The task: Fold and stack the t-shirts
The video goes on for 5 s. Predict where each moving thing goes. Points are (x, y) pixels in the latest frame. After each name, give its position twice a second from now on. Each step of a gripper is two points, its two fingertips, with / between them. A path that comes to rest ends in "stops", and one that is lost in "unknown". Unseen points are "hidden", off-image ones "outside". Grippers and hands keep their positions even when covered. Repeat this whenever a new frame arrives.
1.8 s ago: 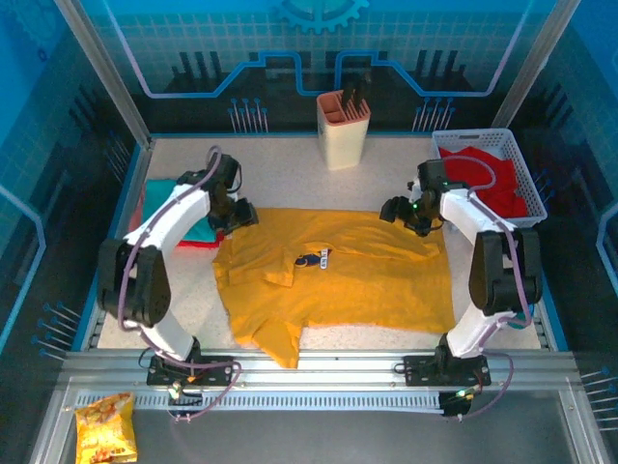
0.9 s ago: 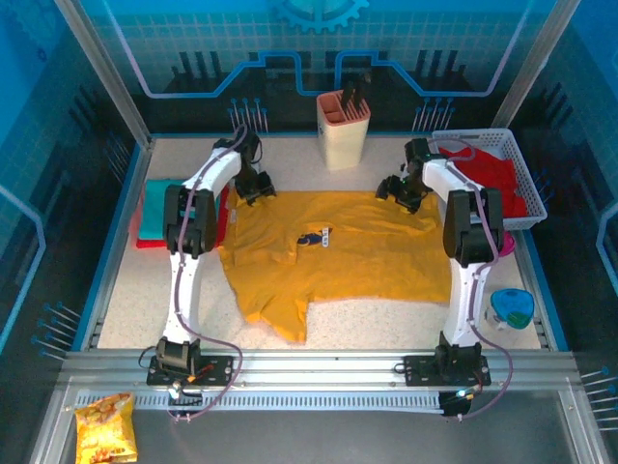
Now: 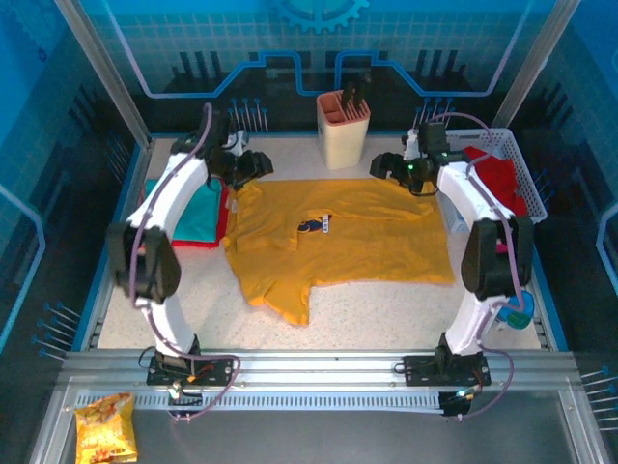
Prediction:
robot's left gripper: (256, 182)/(271, 174) (245, 284)/(260, 276) (249, 310)/(262, 303) (267, 280)/(268, 280) (273, 258)/(287, 252) (257, 274)/(274, 266) (271, 289)/(279, 284) (291, 271)/(292, 271) (297, 260)/(314, 257) (262, 263)/(277, 259) (273, 260)/(282, 258)
robot's right gripper: (373, 173)/(397, 182) (376, 221)/(402, 229) (375, 224)/(402, 231) (377, 225)/(404, 232) (377, 226)/(404, 233) (375, 229)/(401, 235) (374, 228)/(400, 235) (374, 228)/(400, 235) (375, 229)/(401, 235) (381, 230)/(407, 238) (398, 241)/(423, 253)

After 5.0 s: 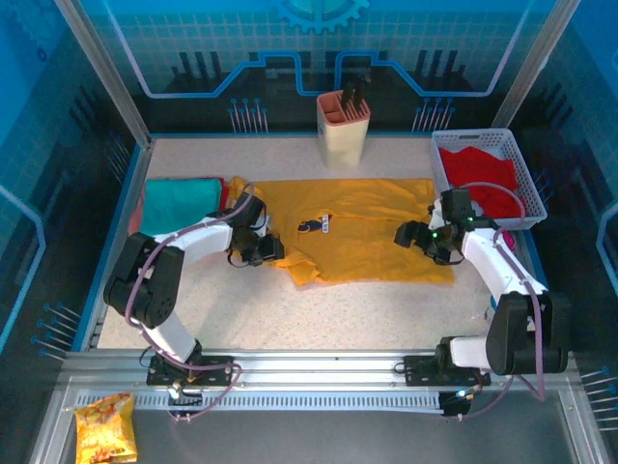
yellow t-shirt: (337, 229) (336, 230) (334, 231) (332, 234) (330, 236) (329, 236) (330, 229) (332, 221) (333, 215) stops
robot's left gripper: (273, 260)/(281, 258) (267, 256)/(267, 256) (252, 276)/(252, 275) (244, 289)/(244, 289) (246, 289)/(246, 289) (243, 298)/(243, 297) (242, 240)/(242, 240) (238, 214)/(238, 213) (242, 192)/(243, 192) (243, 190)/(244, 190) (239, 191)/(250, 184)
robot's right gripper: (399, 241)/(424, 253) (428, 265)/(449, 281) (435, 275)/(451, 292) (440, 276)/(451, 289) (445, 280)/(445, 281) (443, 273)/(444, 273) (439, 245)/(440, 245) (441, 234)/(442, 234) (436, 222)/(437, 222) (437, 214)/(438, 214) (421, 202)/(441, 215)

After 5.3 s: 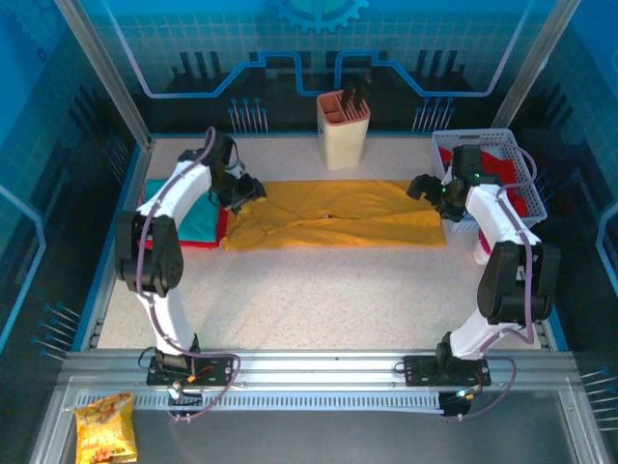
robot's left gripper: (252, 208)/(263, 201) (268, 232)/(279, 223) (266, 239)/(277, 230) (268, 235)/(277, 229) (275, 223)/(275, 223) (282, 196)/(283, 196) (289, 188)/(289, 188) (293, 192)/(303, 189) (273, 210)/(288, 202) (258, 227)/(271, 218) (258, 198)/(272, 188)
robot's right gripper: (413, 195)/(440, 210) (405, 222)/(432, 237) (405, 219)/(433, 235) (406, 220)/(434, 235) (406, 221)/(434, 235) (406, 222)/(434, 236) (406, 222)/(434, 236) (405, 222)/(433, 236) (388, 206)/(415, 217) (392, 206)/(417, 219) (387, 186)/(415, 194)

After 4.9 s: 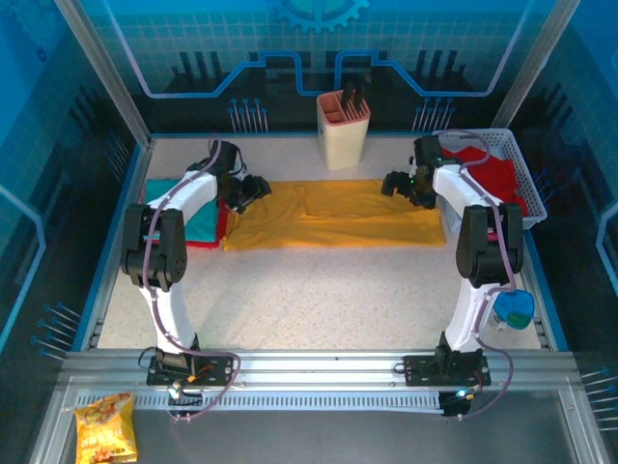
yellow t-shirt: (332, 215) (332, 215) (331, 218) (332, 229) (339, 237) (341, 239) (341, 239) (341, 239) (341, 235) (331, 228) (331, 228)
robot's left gripper: (255, 206)/(269, 196) (273, 212)/(286, 204) (277, 206)/(290, 199) (288, 197)/(301, 191) (308, 203)/(321, 198) (276, 194)/(290, 187) (273, 240)/(287, 231) (274, 238)/(284, 230) (269, 205)/(271, 203) (260, 187)/(271, 180) (269, 234)/(281, 225)
robot's right gripper: (387, 193)/(415, 202) (387, 198)/(415, 204) (384, 214)/(411, 219) (353, 263)/(381, 262) (301, 291)/(330, 283) (332, 246)/(364, 239) (363, 243)/(390, 246) (364, 256)/(389, 259) (364, 256)/(388, 259) (369, 249)/(396, 254) (390, 255)/(413, 262)

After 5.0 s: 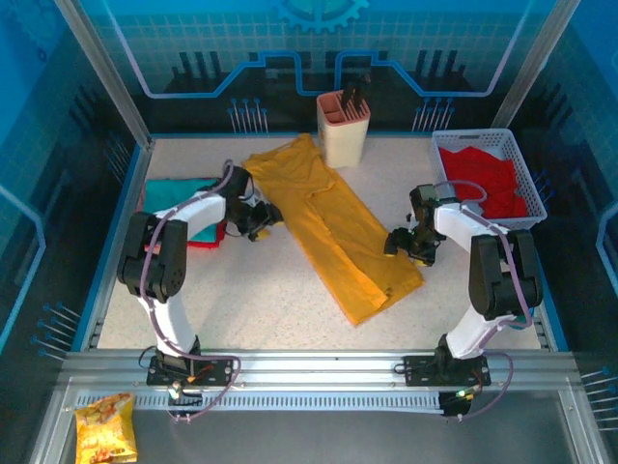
yellow t-shirt: (331, 228) (329, 229) (311, 238) (292, 241) (292, 242) (292, 243) (292, 243) (292, 243) (292, 243) (292, 243) (291, 227)
robot's left gripper: (268, 233)/(281, 224) (272, 234)/(284, 225) (263, 217)/(275, 207) (259, 189)/(271, 180) (245, 235)/(264, 223) (243, 297)/(259, 286) (243, 332)/(255, 322) (250, 338)/(260, 331) (254, 335)/(262, 330) (257, 331)/(260, 329) (267, 302)/(267, 302)
robot's right gripper: (390, 255)/(414, 262) (390, 272)/(392, 272) (357, 289)/(357, 290) (313, 302)/(319, 303) (312, 281)/(344, 280) (332, 308)/(354, 311) (334, 317)/(350, 321) (329, 320)/(342, 323) (335, 323)/(346, 326) (334, 322)/(337, 323) (331, 296)/(332, 296)

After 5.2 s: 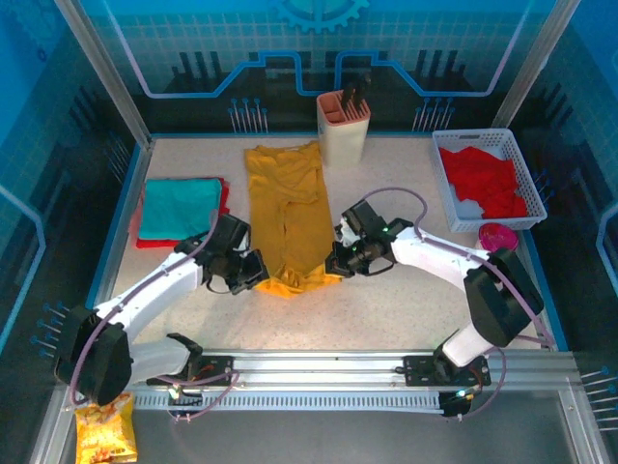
yellow t-shirt: (291, 220) (292, 211) (291, 206) stops
robot's left gripper: (266, 280)/(266, 280) (265, 245)/(266, 245) (261, 220)/(261, 220) (260, 215)/(260, 215) (248, 213)/(263, 202) (272, 213)/(283, 203) (261, 219)/(270, 209) (251, 220)/(262, 209) (259, 270)/(271, 260) stops
robot's right gripper: (327, 273)/(327, 274) (326, 232)/(326, 233) (321, 213)/(321, 213) (319, 205)/(319, 205) (309, 198)/(329, 207) (307, 215)/(327, 225) (309, 232)/(328, 242) (316, 224)/(337, 233) (334, 233)/(354, 240) (330, 243)/(348, 249) (327, 244)/(339, 250)

